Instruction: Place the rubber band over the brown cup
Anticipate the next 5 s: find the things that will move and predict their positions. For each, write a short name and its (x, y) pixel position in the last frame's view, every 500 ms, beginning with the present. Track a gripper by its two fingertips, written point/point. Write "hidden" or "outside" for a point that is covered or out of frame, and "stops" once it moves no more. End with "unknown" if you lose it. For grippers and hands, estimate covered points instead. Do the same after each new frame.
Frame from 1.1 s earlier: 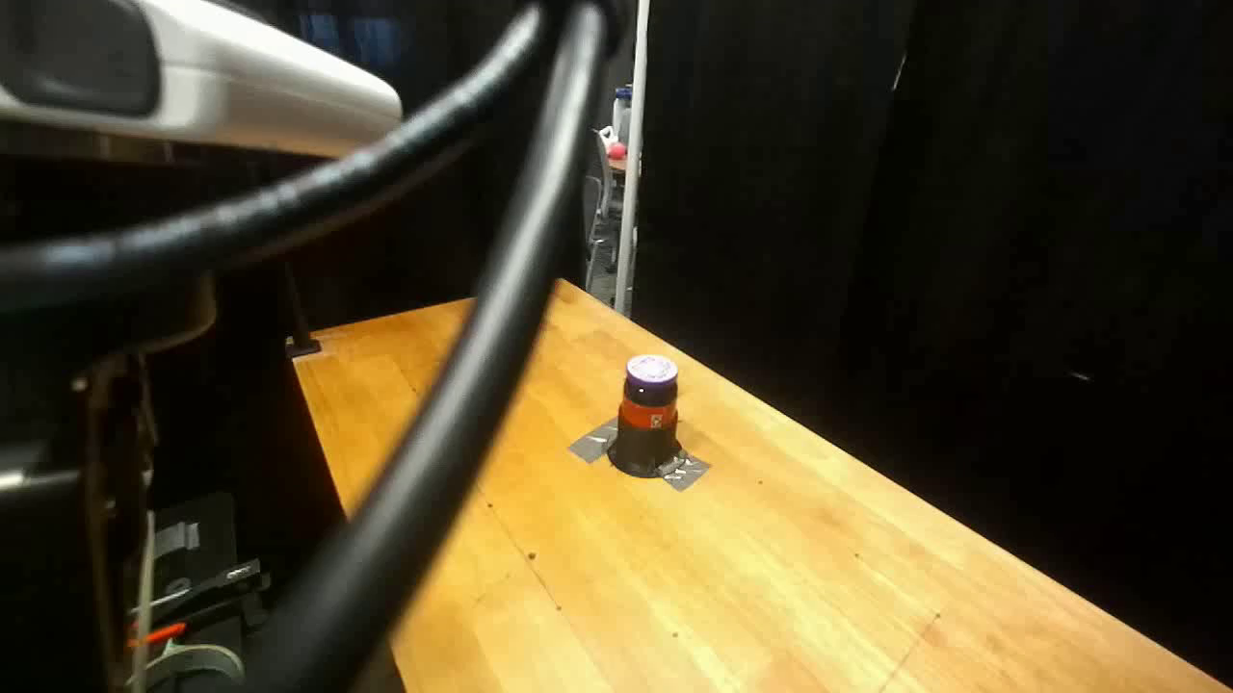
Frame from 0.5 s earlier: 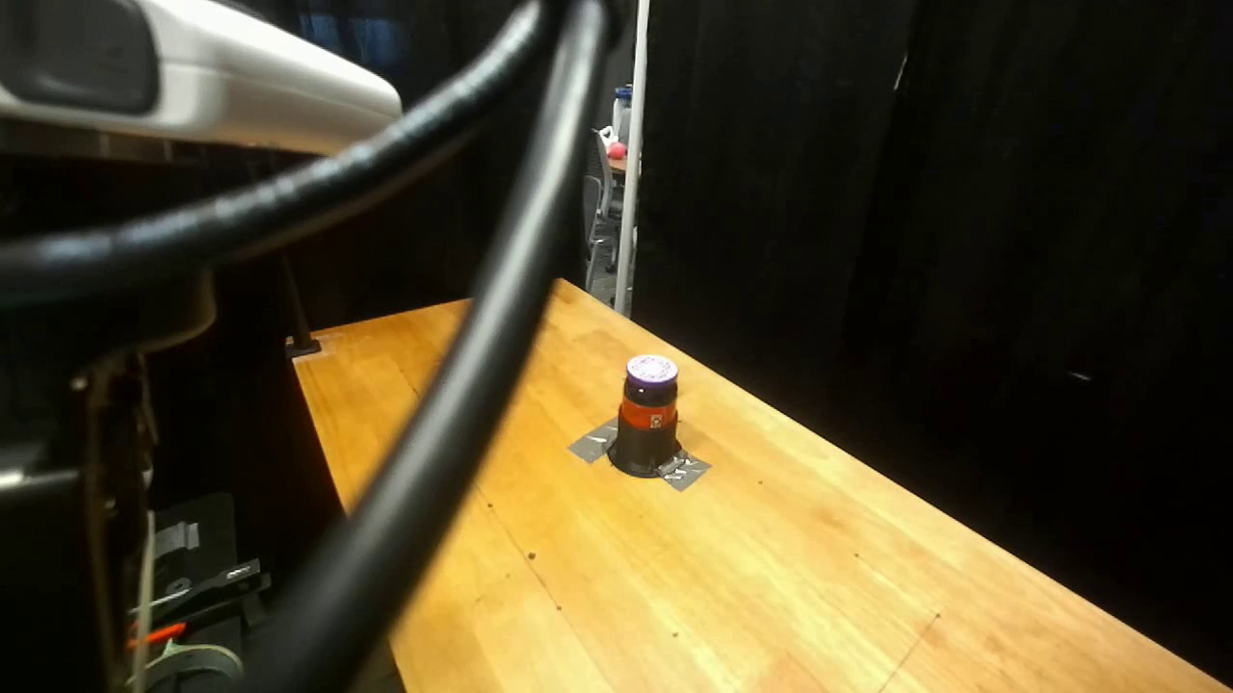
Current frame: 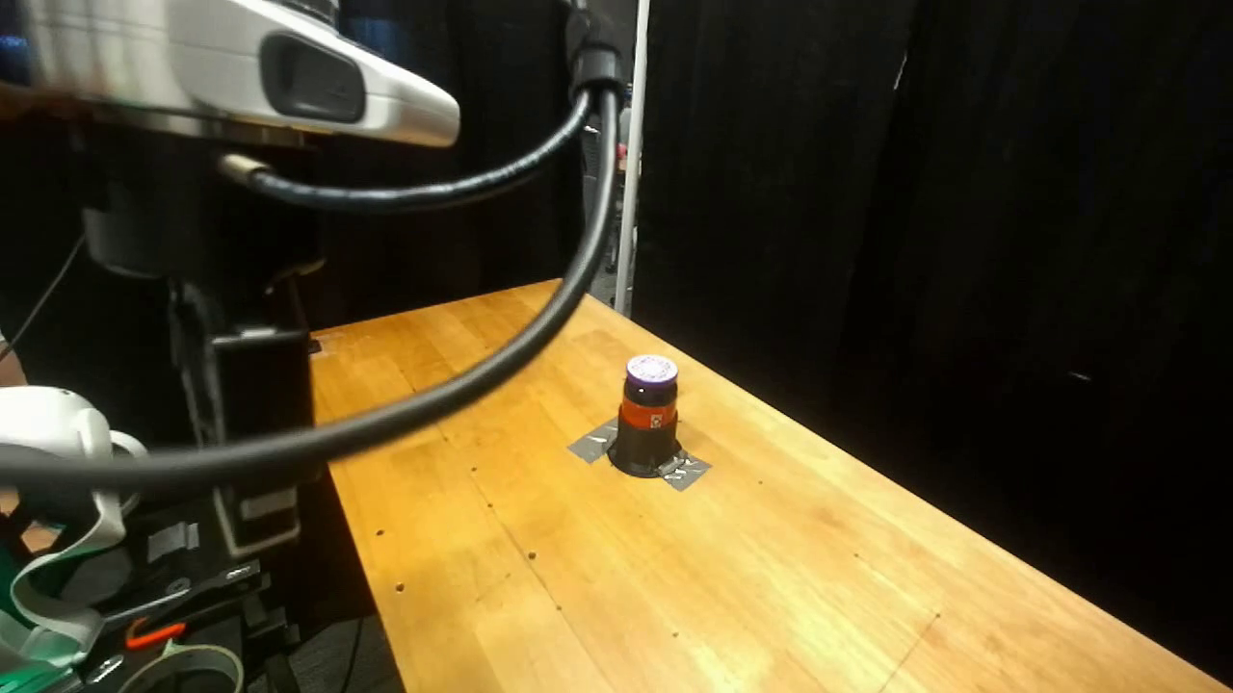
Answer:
rubber band: (235, 500) (437, 356) (562, 326) (637, 334) (651, 350) (666, 366) (672, 380) (658, 388) (645, 389) (638, 401) (635, 413)
gripper: (264, 555)/(228, 460) (457, 380)/(415, 341) (584, 342)/(546, 315) (661, 350)/(617, 327) (683, 361)/(640, 336) (695, 377)/(652, 353) (697, 397)/(655, 371) (678, 406)/(636, 379) (668, 406)/(626, 378) (658, 416)/(615, 388) (654, 432)/(610, 400)

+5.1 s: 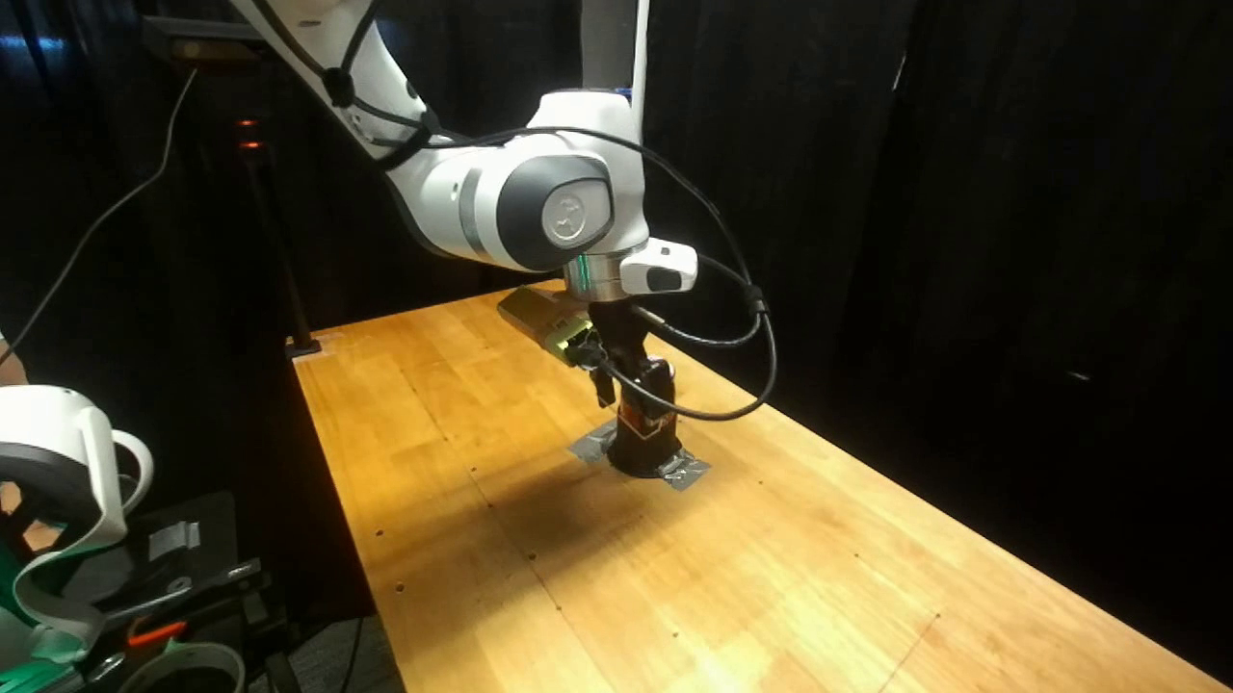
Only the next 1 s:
rubber band: (634, 416) (638, 407) (648, 392)
gripper: (649, 436)/(607, 405) (618, 430)/(601, 417) (587, 383)/(583, 380)

